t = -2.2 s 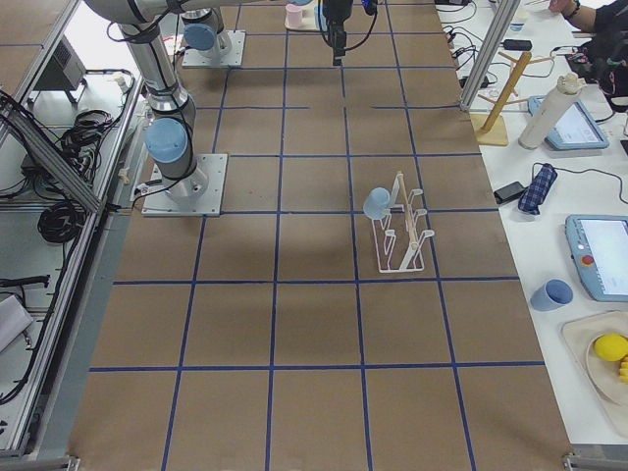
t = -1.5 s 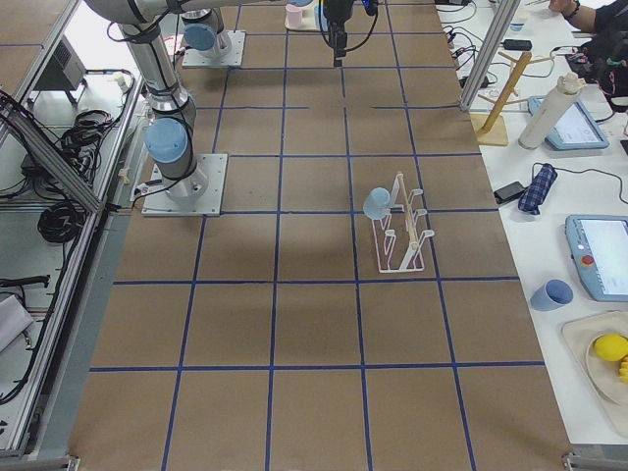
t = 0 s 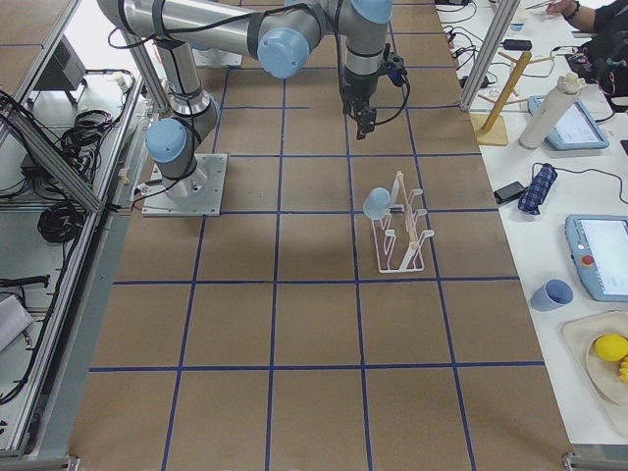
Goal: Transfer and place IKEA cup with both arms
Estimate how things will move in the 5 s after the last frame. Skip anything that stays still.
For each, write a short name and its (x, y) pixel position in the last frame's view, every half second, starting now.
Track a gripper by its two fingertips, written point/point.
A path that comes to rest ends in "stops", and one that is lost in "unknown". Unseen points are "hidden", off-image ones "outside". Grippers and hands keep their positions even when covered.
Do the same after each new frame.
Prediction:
light blue cup: (377, 203) (377, 203) (377, 203) (377, 203) (377, 203) (377, 202) (378, 196) (380, 191) (371, 169) (361, 143) (351, 105)
robot's left gripper: outside outside outside outside outside outside outside outside outside outside (326, 1)/outside
robot's right gripper: (350, 119)/(364, 143) (361, 150)/(384, 170) (363, 177)/(389, 194) (365, 187)/(390, 203) (366, 190)/(390, 207) (366, 191)/(390, 207) (370, 195)/(387, 206) (374, 187)/(392, 198) (369, 162)/(388, 174) (356, 127)/(372, 143) (341, 81)/(348, 102)

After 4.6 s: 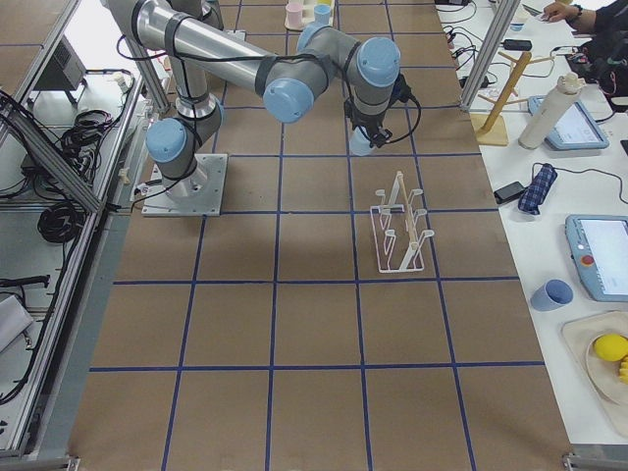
light blue cup: (360, 140) (350, 100) (340, 61) (332, 28) (329, 19) hidden hidden hidden hidden hidden (332, 5)
robot's left gripper: outside (326, 3)/outside (327, 24)/(333, 7) (321, 33)/(328, 9) (316, 34)/(322, 8) (316, 35)/(322, 8) (323, 31)/(331, 4) (324, 32)/(332, 5) (324, 30)/(330, 7) (325, 24)/(328, 11) (326, 17)/(326, 15)
robot's right gripper: (354, 123)/(369, 139) (339, 77)/(346, 99) (333, 43)/(332, 66) (330, 27)/(326, 49) (332, 13)/(329, 35) (334, 3)/(331, 24) stops

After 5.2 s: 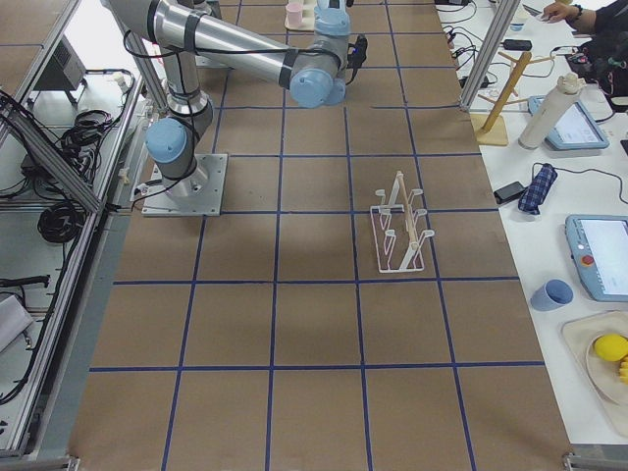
light blue cup: (332, 5) hidden hidden (349, 3) (356, 6) (357, 17) hidden hidden hidden hidden hidden
robot's left gripper: (326, 16)/(327, 15) (326, 15)/(326, 14) (328, 14)/(328, 13) (341, 3)/(342, 2) (349, 13)/(349, 12) (348, 21)/(349, 21) (341, 19)/(341, 19) (336, 7)/(336, 7) outside outside outside
robot's right gripper: (333, 3)/(328, 28) (334, 1)/(328, 30) outside/(330, 27) outside/(330, 26) outside/(331, 27) outside/(331, 28) (333, 10)/(329, 40) (329, 33)/(327, 64) (325, 58)/(324, 89) (325, 85)/(326, 114) (337, 95)/(340, 118)

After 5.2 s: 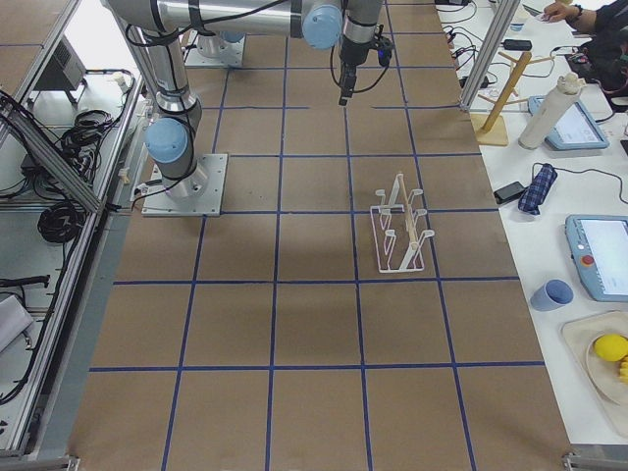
robot's right gripper: (342, 88)/(342, 107) (351, 67)/(350, 85) (354, 53)/(353, 73) (354, 52)/(354, 72) (347, 52)/(347, 72) (340, 53)/(340, 73) stops

